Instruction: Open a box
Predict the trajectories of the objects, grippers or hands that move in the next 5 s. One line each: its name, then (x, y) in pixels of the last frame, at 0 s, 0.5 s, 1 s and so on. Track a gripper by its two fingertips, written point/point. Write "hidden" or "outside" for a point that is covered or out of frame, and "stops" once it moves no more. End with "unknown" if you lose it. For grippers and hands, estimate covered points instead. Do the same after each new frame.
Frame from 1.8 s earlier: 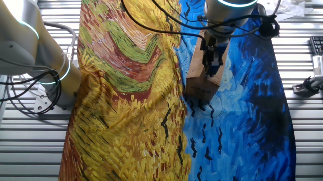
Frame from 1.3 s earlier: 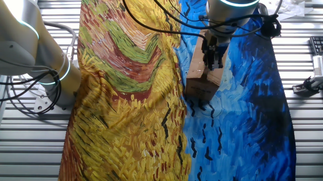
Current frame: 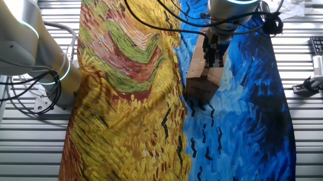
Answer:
gripper: (208, 64)/(208, 64) (210, 62)/(210, 62) (214, 61)/(214, 61) (217, 56)/(217, 56) (218, 55)/(218, 55) (218, 55)/(218, 55) (218, 57)/(218, 57) (218, 57)/(218, 57) (217, 55)/(217, 55) (216, 55)/(216, 55) (213, 55)/(213, 55)

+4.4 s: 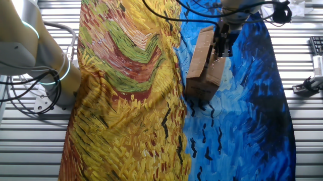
gripper: (216, 55)/(216, 55) (213, 55)/(213, 55) (209, 56)/(209, 56) (207, 54)/(207, 54) (202, 52)/(202, 52) (196, 49)/(196, 49) (191, 49)/(191, 49) (186, 48)/(186, 48) (182, 48)/(182, 48) stops

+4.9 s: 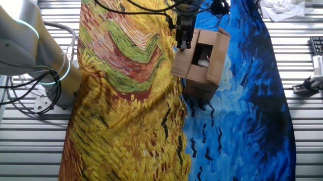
gripper: (182, 48)/(182, 48) (183, 49)/(183, 49) (184, 50)/(184, 50) (184, 52)/(184, 52) (185, 53)/(185, 53) (186, 53)/(186, 53) (186, 52)/(186, 52) (183, 46)/(183, 46) (183, 45)/(183, 45) (189, 46)/(189, 46) (194, 49)/(194, 49)

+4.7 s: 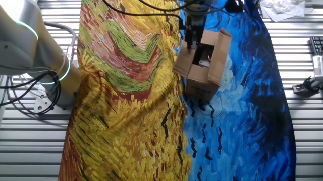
gripper: (191, 47)/(191, 47) (196, 50)/(196, 50) (202, 50)/(202, 50) (204, 51)/(204, 51) (208, 53)/(208, 53) (211, 53)/(211, 53) (216, 54)/(216, 54) (220, 56)/(220, 56) stops

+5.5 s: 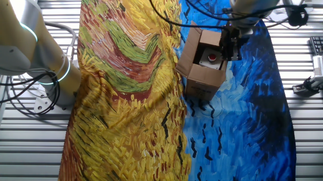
gripper: (222, 57)/(222, 57) (222, 57)/(222, 57) (224, 57)/(224, 57) (228, 57)/(228, 57) (234, 58)/(234, 58) (239, 62)/(239, 62) (239, 66)/(239, 66) (240, 66)/(240, 66) (238, 65)/(238, 65) (236, 66)/(236, 66) (235, 66)/(235, 66)

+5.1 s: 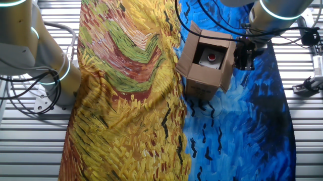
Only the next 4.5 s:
gripper: (235, 66)/(235, 66) (237, 61)/(237, 61) (234, 55)/(234, 55) (222, 54)/(222, 54) (209, 61)/(209, 61) stops

